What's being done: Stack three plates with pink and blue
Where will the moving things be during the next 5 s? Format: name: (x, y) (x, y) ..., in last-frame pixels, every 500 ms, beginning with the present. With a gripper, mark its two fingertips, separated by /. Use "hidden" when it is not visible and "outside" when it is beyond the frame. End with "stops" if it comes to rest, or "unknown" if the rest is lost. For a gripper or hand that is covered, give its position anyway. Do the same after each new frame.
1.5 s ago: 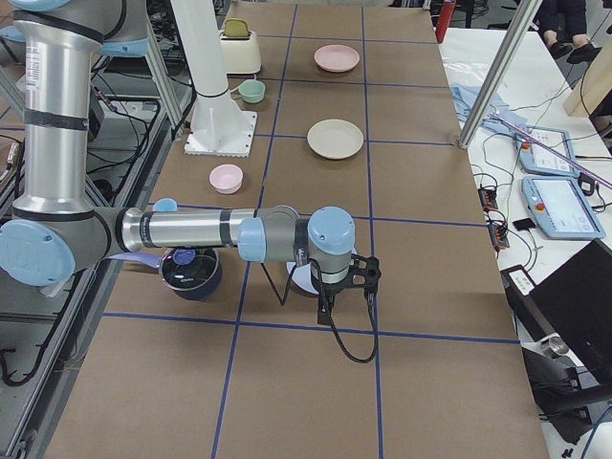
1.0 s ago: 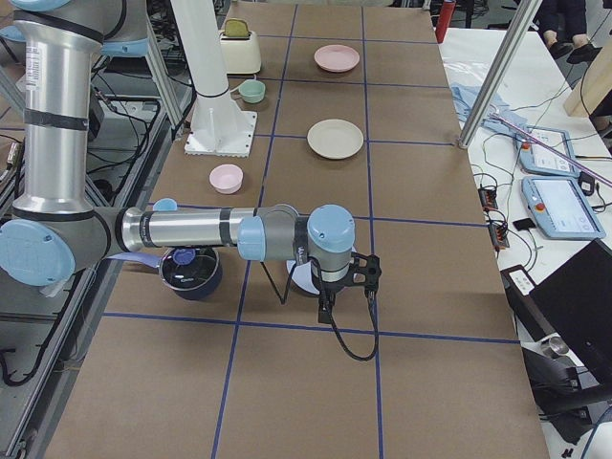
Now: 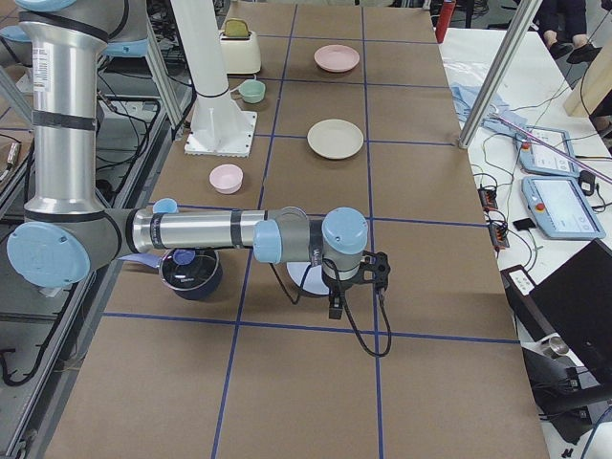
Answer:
pink plate: (337, 58) (337, 58) (337, 58) (337, 58) (336, 59) (337, 58) (343, 52) (349, 47) (354, 45) (355, 51) (353, 61)
robot's left gripper: (361, 2)/(356, 9) (345, 30)/(343, 35) (339, 44)/(339, 50) (337, 49)/(337, 54) (337, 52)/(337, 53) (335, 51)/(335, 51) (338, 42)/(338, 42) (345, 37)/(346, 37) (351, 35)/(351, 35) (351, 41)/(351, 41) (349, 49)/(349, 49)
robot's right gripper: (337, 279)/(335, 312) (340, 278)/(341, 311) (343, 274)/(344, 307) (344, 272)/(346, 305) (345, 271)/(346, 303) (345, 270)/(347, 302) (343, 265)/(346, 295) (337, 266)/(340, 294) (328, 272)/(331, 299) (325, 276)/(327, 302) (324, 282)/(325, 291)

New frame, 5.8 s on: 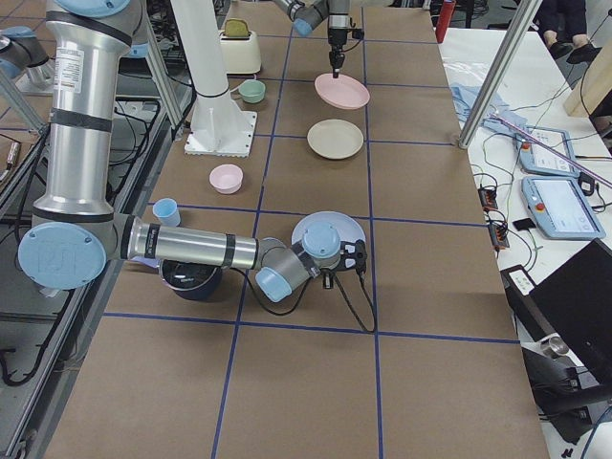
pink plate: (341, 91) (340, 107) (339, 123) (338, 129) (337, 134) stops
blue plate: (328, 239) (331, 224) (333, 210) (337, 198) (342, 188) (346, 178) (346, 156) (346, 133) (339, 135) stops
robot's left gripper: (335, 80)/(335, 81) (332, 103)/(333, 103) (333, 112)/(333, 112) (329, 117)/(329, 117) (328, 116)/(330, 118) (338, 101)/(342, 106) (345, 79)/(346, 85) (348, 69)/(347, 76) (351, 63)/(350, 69) stops
robot's right gripper: (330, 271)/(330, 272) (333, 257)/(333, 258) (336, 244)/(336, 246) (336, 239)/(336, 241) (338, 235)/(338, 237) (347, 211)/(347, 212) (348, 177)/(348, 178) (349, 152)/(349, 153) (338, 150)/(338, 151) (338, 149)/(338, 151) (348, 140)/(349, 157)

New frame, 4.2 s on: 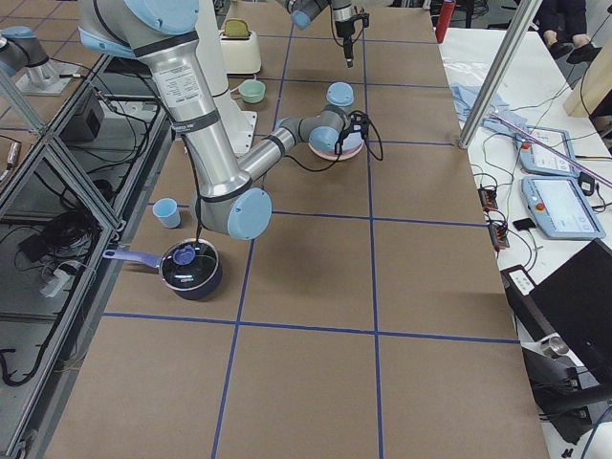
robot's left gripper: (351, 63)/(350, 69) (351, 63)/(350, 70) (355, 57)/(353, 64) (366, 28)/(361, 37) (367, 0)/(360, 11) outside/(357, 5) outside/(352, 5) outside outside/(343, 2) stops
robot's right gripper: (337, 151)/(337, 152) (339, 145)/(339, 153) (355, 143)/(357, 164) (374, 187)/(383, 210) (360, 263)/(375, 291) (336, 301)/(348, 333) (333, 311)/(337, 345) (333, 303)/(332, 338) stops

